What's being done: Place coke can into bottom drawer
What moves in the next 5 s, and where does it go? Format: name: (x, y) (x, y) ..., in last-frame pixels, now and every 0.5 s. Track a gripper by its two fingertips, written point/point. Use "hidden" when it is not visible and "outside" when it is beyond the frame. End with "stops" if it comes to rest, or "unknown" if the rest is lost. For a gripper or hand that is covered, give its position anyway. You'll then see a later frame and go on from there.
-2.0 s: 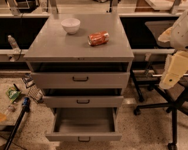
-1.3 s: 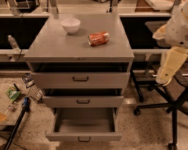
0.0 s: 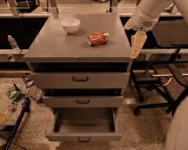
red coke can: (98, 38) (98, 38) (98, 38) (98, 38) (98, 38) (99, 39) (100, 40) (103, 38) (110, 30) (111, 31) (112, 33)
robot gripper: (133, 57)/(125, 28) (123, 54)/(114, 27) (112, 51)/(103, 26) (104, 49)/(95, 26) (99, 49)/(91, 29) (98, 49)/(92, 33) (96, 48)/(92, 36) (98, 45)/(94, 33) (102, 37)/(101, 26) (102, 38)/(101, 27) (103, 39)/(102, 28)

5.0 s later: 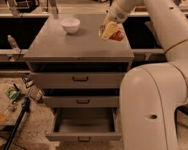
red coke can: (112, 33) (107, 32) (104, 31) (102, 44) (96, 76) (96, 85) (95, 93) (92, 103) (89, 111) (89, 112) (89, 117)
robot gripper: (103, 39)/(102, 28) (97, 36)/(97, 26) (91, 35)/(93, 22) (88, 47)/(91, 33) (83, 81)/(87, 67) (84, 90)/(87, 77) (83, 97)/(87, 84) (82, 106)/(86, 95) (81, 115)/(84, 104) (82, 116)/(84, 105) (82, 121)/(83, 111)

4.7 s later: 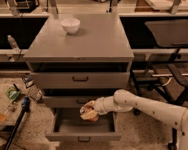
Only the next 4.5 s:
red coke can: (89, 114) (89, 119) (89, 121) (90, 122) (89, 123) (89, 123) (89, 123) (90, 123) (89, 124) (87, 126)
robot gripper: (82, 117)/(83, 107) (82, 123)/(83, 113) (83, 126)/(84, 116) (83, 127)/(84, 117) (83, 128)/(84, 118) (83, 128)/(84, 118) (83, 128)/(85, 118) (84, 127)/(86, 118) (84, 127)/(87, 117) (85, 128)/(88, 117)

